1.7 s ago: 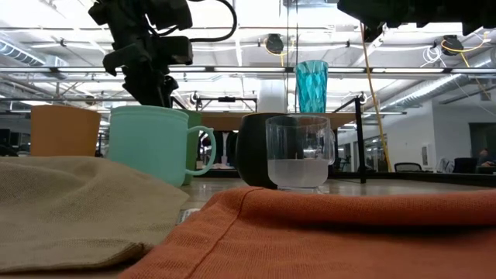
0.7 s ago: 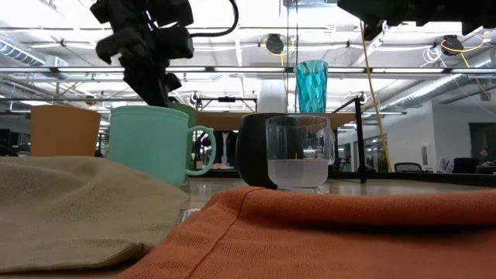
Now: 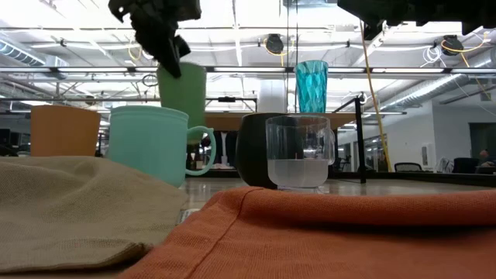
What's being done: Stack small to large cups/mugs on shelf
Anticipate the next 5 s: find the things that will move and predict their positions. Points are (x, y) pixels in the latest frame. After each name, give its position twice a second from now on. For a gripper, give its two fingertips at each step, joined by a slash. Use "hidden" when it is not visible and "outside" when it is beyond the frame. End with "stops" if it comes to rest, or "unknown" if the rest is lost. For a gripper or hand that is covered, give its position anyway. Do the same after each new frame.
green plastic cup: (183, 102) (201, 73) (220, 44) (234, 25) (242, 18) (251, 10) (261, 9) stops
robot's left gripper: (180, 77)/(179, 77) (189, 41)/(189, 41) (219, 12)/(219, 12) (231, 9)/(231, 8) outside outside outside outside outside outside outside
robot's right gripper: outside/(337, 1) outside outside outside (328, 1)/(322, 20) (301, 3)/(296, 21) outside/(292, 18) (291, 2)/(285, 23) (283, 4)/(277, 24) stops

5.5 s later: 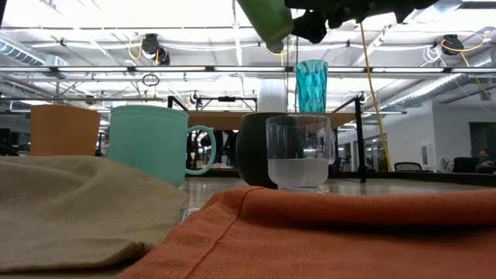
green plastic cup: (263, 11) (272, 9) (273, 11) (273, 10) (275, 10) (278, 6) (283, 4) (285, 6) (281, 8) (279, 19) (276, 33)
robot's right gripper: outside/(277, 24) outside/(271, 26) (275, 5)/(268, 28) (274, 6)/(268, 28) (274, 3)/(267, 25) outside/(266, 18) outside/(270, 13) (271, 10)/(277, 22) (271, 11)/(284, 21) (263, 34)/(282, 39) (262, 48)/(281, 55)

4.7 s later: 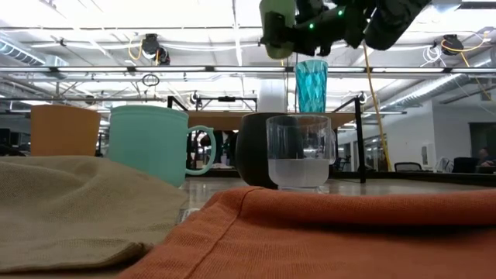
green plastic cup: (278, 26) (275, 37) (266, 51) (267, 63) (267, 71) (267, 77) (268, 82) (268, 85) stops
robot's right gripper: (263, 43)/(282, 49) (259, 53)/(278, 60) (248, 66)/(268, 72) (254, 79)/(275, 83) (255, 84)/(275, 86) (254, 95)/(274, 97) (258, 98)/(277, 99) (258, 101)/(277, 102) stops

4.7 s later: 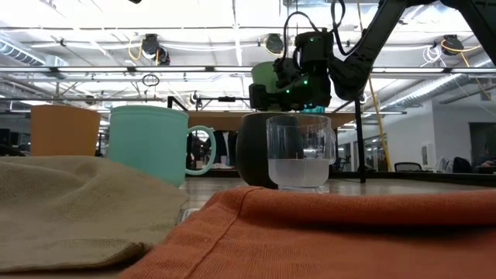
green plastic cup: (268, 88) (268, 89) (268, 90) (268, 90) (268, 91) (268, 91) (266, 93) (261, 94) stops

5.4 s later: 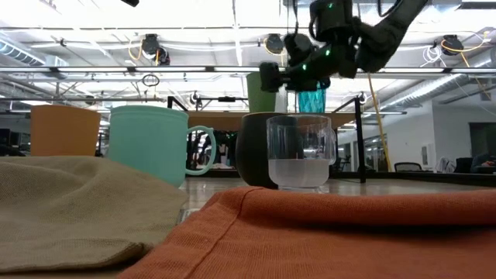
robot's left gripper: (138, 6)/(138, 5) (138, 5)/(139, 4) (142, 1)/outside outside outside (238, 21)/(235, 15) (252, 62)/(247, 58) (258, 77)/(249, 71) (260, 98)/(252, 97) (259, 118)/(251, 120) (258, 123)/(249, 125)
robot's right gripper: (262, 88)/(285, 89) outside/(295, 2) outside outside outside outside outside stops

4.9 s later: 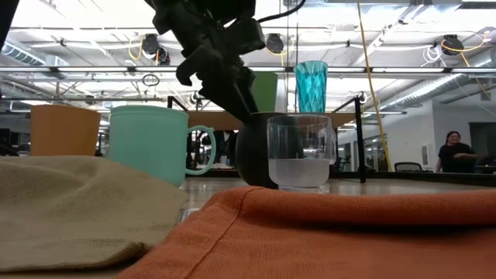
black mug: (269, 150) (265, 149) (263, 149) (260, 145) (255, 120) (235, 75) (217, 65) (211, 75) (210, 66) (213, 70) (211, 74)
robot's left gripper: (259, 120)/(250, 122) (260, 131)/(251, 133) (260, 130)/(253, 131) (256, 130)/(255, 131) (249, 103)/(248, 103) (234, 48)/(233, 48) (218, 48)/(217, 47) (211, 63)/(211, 63) (214, 60)/(214, 59) (211, 62)/(211, 62) (213, 64)/(213, 63)

